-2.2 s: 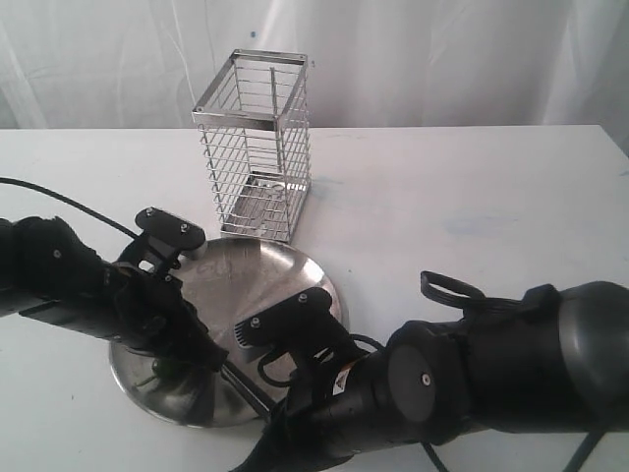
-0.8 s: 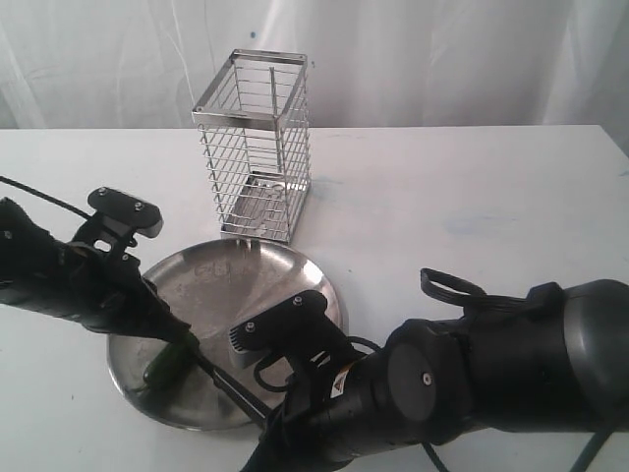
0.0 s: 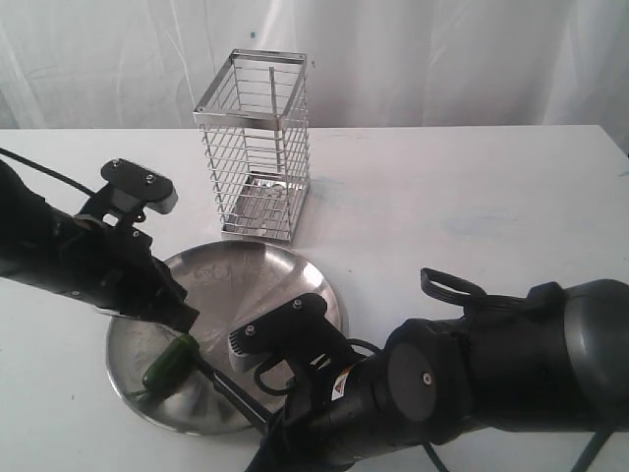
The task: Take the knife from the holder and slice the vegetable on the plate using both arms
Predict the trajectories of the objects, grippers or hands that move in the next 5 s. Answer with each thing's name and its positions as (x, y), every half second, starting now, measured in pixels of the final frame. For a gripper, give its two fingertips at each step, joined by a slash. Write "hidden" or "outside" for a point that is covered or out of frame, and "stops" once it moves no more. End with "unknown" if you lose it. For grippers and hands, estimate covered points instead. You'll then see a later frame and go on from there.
black knife: (225, 383) (224, 384) (223, 383) (216, 381) (209, 379) (201, 377) (234, 339) (248, 319) (247, 312) (244, 294) (237, 256)
small green cucumber: (169, 364) (171, 366) (175, 365) (166, 367) (158, 370) (149, 373) (143, 376) (143, 370) (146, 359) stops
left gripper: (188, 330)/(197, 314) (149, 387)/(173, 357) (147, 399)/(167, 366) (152, 395)/(170, 367) (156, 391)/(174, 368) (160, 386)/(177, 370) (158, 386)/(178, 368) (157, 366)/(175, 347) (155, 341)/(170, 320) (143, 353)/(168, 331) (125, 385)/(165, 352)
right gripper: (259, 423)/(271, 413) (260, 425)/(272, 415) (260, 425)/(272, 415) (250, 418)/(262, 408) (240, 412)/(251, 402) (229, 405)/(241, 395) (261, 367)/(272, 357) (273, 347)/(285, 337) (272, 341)/(284, 331) (271, 326)/(282, 316) (268, 293)/(280, 283)

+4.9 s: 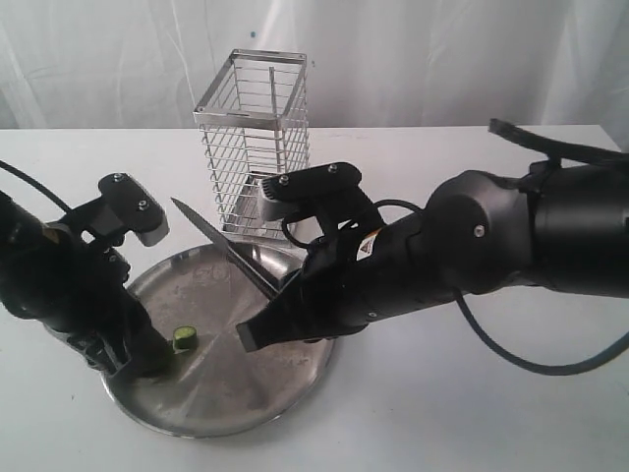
black knife: (238, 256) (236, 258) (237, 256) (273, 257) (327, 269) (324, 288) (305, 311) (284, 337) (272, 345) (267, 341) (262, 337)
small green cucumber: (146, 359) (149, 360) (158, 345) (197, 328) (237, 341) (233, 341) stops
left gripper: (126, 379)/(169, 352) (124, 411)/(149, 354) (149, 384)/(171, 343) (204, 351)/(223, 336) (244, 342)/(260, 325) (223, 306)/(235, 289) (197, 285)/(206, 269) (198, 288)/(206, 271) (199, 289)/(206, 272) (196, 296)/(204, 279) (192, 307)/(200, 291)
right gripper: (268, 292)/(280, 282) (268, 296)/(280, 286) (269, 294)/(281, 284) (305, 291)/(316, 281) (359, 298)/(370, 288) (353, 321)/(365, 310) (331, 352)/(343, 342) (307, 381)/(320, 371) (295, 391)/(308, 381) (292, 389)/(304, 379) (288, 389)/(301, 379)

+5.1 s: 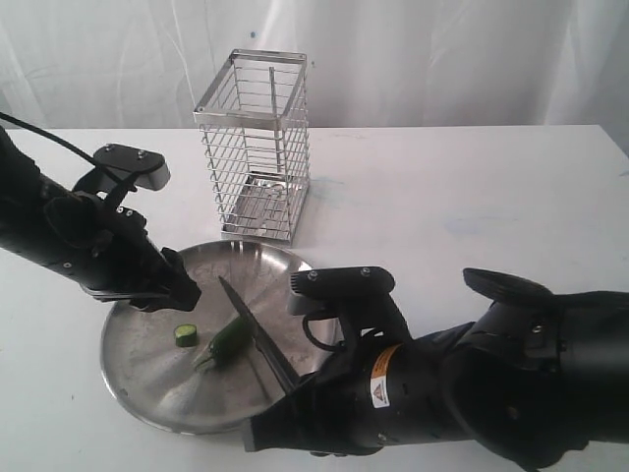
black knife: (261, 336) (271, 346) (267, 347) (262, 347) (262, 349) (263, 352) (263, 352) (263, 352) (264, 356) stops
left gripper: (191, 310)/(200, 293) (192, 307)/(200, 290) (194, 302)/(202, 286) (196, 298)/(204, 281) (209, 289)/(216, 272) (230, 277)/(235, 258) (247, 278)/(252, 261) (245, 286)/(250, 268) (239, 318)/(246, 300) (229, 284)/(236, 265) (244, 312)/(250, 294)
right gripper: (287, 388)/(300, 379) (294, 400)/(307, 391) (290, 402)/(303, 393) (286, 404)/(299, 395) (286, 405)/(298, 397) (287, 408)/(300, 399) stops

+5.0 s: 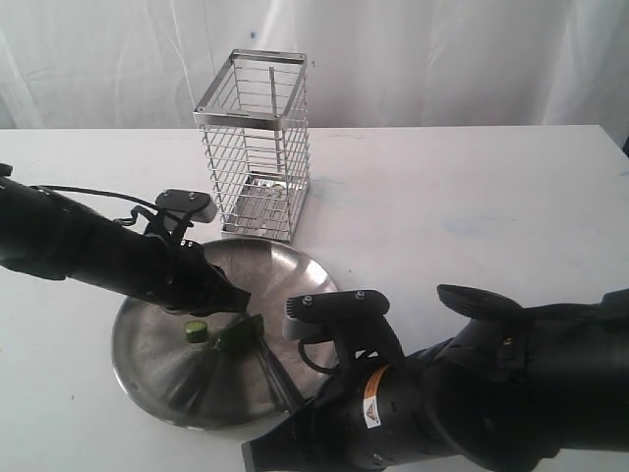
black knife: (268, 359) (271, 362) (274, 364) (277, 368) (282, 368) (288, 378) (283, 380) (259, 364) (237, 343) (238, 339) (239, 332)
small green cucumber: (239, 333) (242, 334) (245, 334) (248, 334) (255, 332) (259, 342) (251, 344) (225, 335) (203, 324) stops
cucumber slice: (197, 331) (200, 330) (203, 329) (205, 328) (209, 327) (209, 327) (203, 325) (192, 321) stops
round steel plate: (229, 333) (232, 333) (236, 332) (239, 331) (244, 330) (244, 330) (237, 330) (225, 329) stops
left gripper: (244, 312)/(250, 294) (244, 312)/(251, 295) (245, 313)/(252, 296) (247, 312)/(254, 295) (257, 313)/(260, 295) (249, 313)/(255, 296) (247, 305)/(254, 288) (246, 295)/(254, 278) (239, 303)/(248, 286) (239, 302)/(248, 285) (234, 290)/(242, 273)
right gripper: (290, 409)/(303, 400) (292, 413)/(305, 404) (294, 417)/(308, 409) (297, 424)/(311, 416) (300, 423)/(313, 415) (310, 436)/(323, 428) (304, 434)/(317, 426) (274, 405)/(288, 397) (251, 378)/(265, 370) (252, 373)/(266, 365) (253, 366)/(267, 358)

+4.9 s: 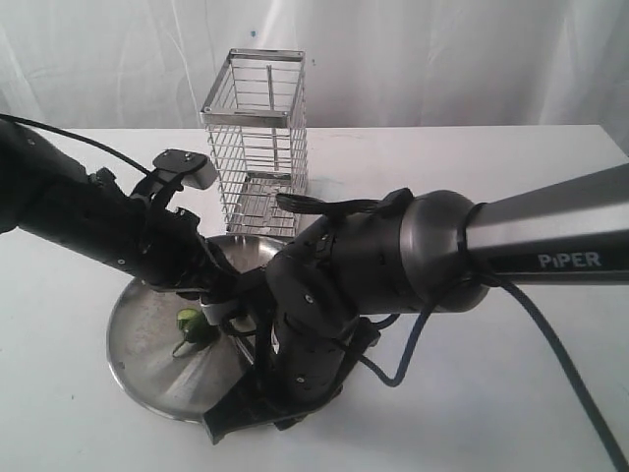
black knife: (239, 336) (239, 316) (236, 310) stops
left gripper: (239, 300)/(248, 282) (214, 253)/(222, 234) (178, 218)/(182, 192) outside outside outside outside outside outside outside outside
right gripper: (253, 370)/(266, 362) (255, 351)/(270, 344) (252, 347)/(270, 337) (261, 334)/(277, 318) (279, 310)/(291, 285) (298, 286)/(306, 252) (369, 228)/(380, 187) (589, 300)/(602, 275) outside outside outside

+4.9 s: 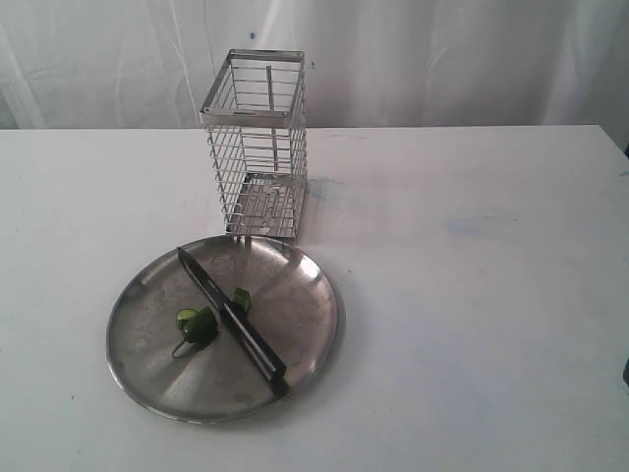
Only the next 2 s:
black knife: (232, 314) (238, 311) (246, 302) stops
cucumber slice: (241, 300) (249, 294) (267, 269) (272, 262) (272, 262)

